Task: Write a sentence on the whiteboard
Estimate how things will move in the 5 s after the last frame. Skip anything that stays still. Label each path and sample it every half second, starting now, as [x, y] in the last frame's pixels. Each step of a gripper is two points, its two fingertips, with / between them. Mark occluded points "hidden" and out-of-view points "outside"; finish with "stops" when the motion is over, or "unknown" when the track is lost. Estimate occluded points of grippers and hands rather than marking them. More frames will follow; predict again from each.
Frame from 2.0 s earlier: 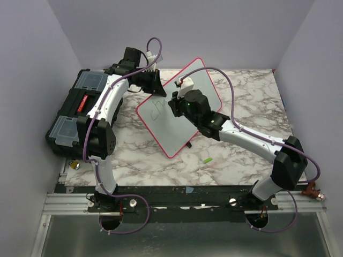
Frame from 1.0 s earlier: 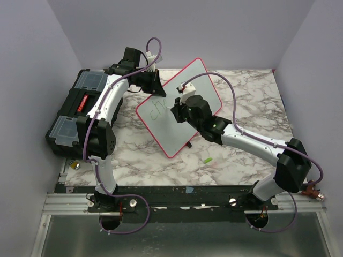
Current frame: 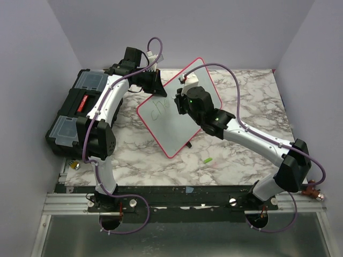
white marker with green tip: [177, 101] [178, 99] [178, 98] [178, 97] [176, 99] [178, 102] [181, 104] [183, 107] [180, 106] [180, 98] [185, 94]
robot's right gripper: [176, 99]/[178, 98] [181, 93]/[183, 93] [177, 94]/[178, 93] [175, 96]/[176, 95] [173, 98]/[175, 98] [175, 100]/[176, 99] [179, 102]/[180, 101] [180, 107]/[181, 106] [176, 108]/[177, 107] [179, 92]/[181, 92] [184, 89]/[185, 88]

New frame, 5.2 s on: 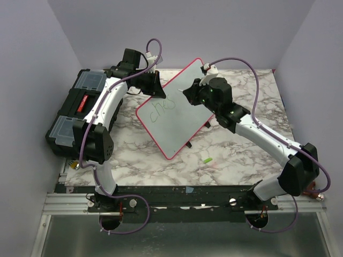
white marker with green tip: [186, 93] [187, 93] [186, 94] [183, 98] [182, 100] [181, 101] [180, 102] [180, 98] [178, 99] [182, 105] [184, 100]
robot's right gripper: [185, 91]/[186, 91] [185, 91]/[186, 91] [184, 91]/[185, 91] [180, 97]/[181, 96] [181, 97]/[182, 97] [178, 101]/[179, 100] [178, 102]/[179, 102] [179, 96]/[180, 95] [175, 99]/[176, 98] [180, 105]/[181, 105] [183, 99]/[184, 99]

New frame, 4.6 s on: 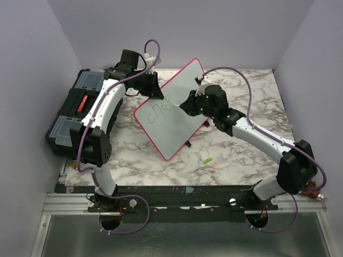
white marker with green tip: [183, 107] [184, 98] [185, 96] [186, 94] [184, 95] [186, 98] [187, 102] [185, 97] [185, 91] [189, 88] [189, 89]
robot's right gripper: [181, 105]/[182, 105] [183, 96]/[184, 96] [185, 93]/[186, 93] [184, 93]/[186, 93] [182, 93]/[183, 93] [184, 97]/[185, 97] [185, 101]/[186, 100] [183, 96]/[184, 95] [182, 89]/[183, 89] [188, 87]/[189, 86] [187, 88]/[189, 87]

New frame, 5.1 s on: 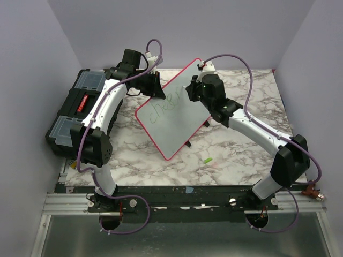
white marker with green tip: [189, 89] [187, 91] [188, 94] [191, 98] [192, 105] [193, 108] [195, 109] [197, 108] [199, 107] [200, 107] [194, 111]
robot's left gripper: [164, 96]/[164, 96] [163, 97]/[164, 97] [163, 96]/[164, 97] [164, 96]/[164, 96] [164, 96]/[165, 96] [165, 92]/[166, 92] [169, 92]/[170, 92] [167, 94]/[168, 94] [165, 95]/[165, 95] stops
robot's right gripper: [187, 88]/[188, 88] [184, 90]/[185, 90] [186, 93]/[187, 93] [188, 97]/[190, 97] [189, 104]/[190, 103] [192, 106]/[193, 106] [193, 107]/[194, 107] [196, 107]/[197, 106] [198, 105]/[199, 105] [199, 105]/[200, 105] [192, 109]/[193, 109]

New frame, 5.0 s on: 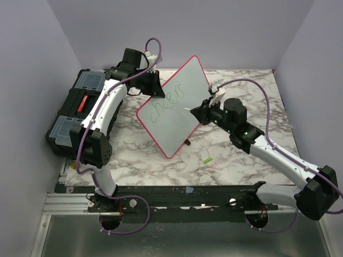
white marker with green tip: [193, 111] [187, 117] [182, 125] [174, 135] [171, 137] [171, 135] [173, 129] [170, 128] [170, 128] [172, 129] [175, 130]
robot's right gripper: [191, 110]/[192, 109] [186, 116]/[187, 115] [180, 124]/[180, 123] [171, 136]/[172, 135] [168, 138]/[168, 137] [169, 133]/[170, 132] [171, 128]/[172, 127] [168, 127]/[168, 126] [168, 128]/[168, 127] [171, 136]/[172, 135] [174, 137]/[174, 136]

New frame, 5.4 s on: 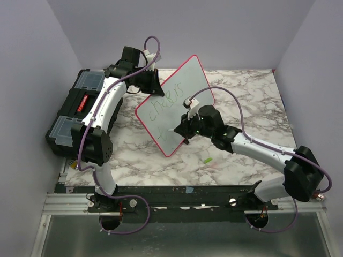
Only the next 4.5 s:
white marker with green tip: [177, 130] [177, 127] [177, 130] [177, 133] [178, 131] [176, 125] [174, 126] [178, 123] stops
robot's right gripper: [175, 129]/[176, 128] [172, 125]/[173, 124] [173, 127]/[174, 126] [175, 132]/[176, 131] [176, 129]/[177, 128] [174, 123]/[175, 123] [172, 125]/[172, 124] [177, 122]/[178, 122] [177, 119]/[178, 118] [177, 119]/[178, 118]

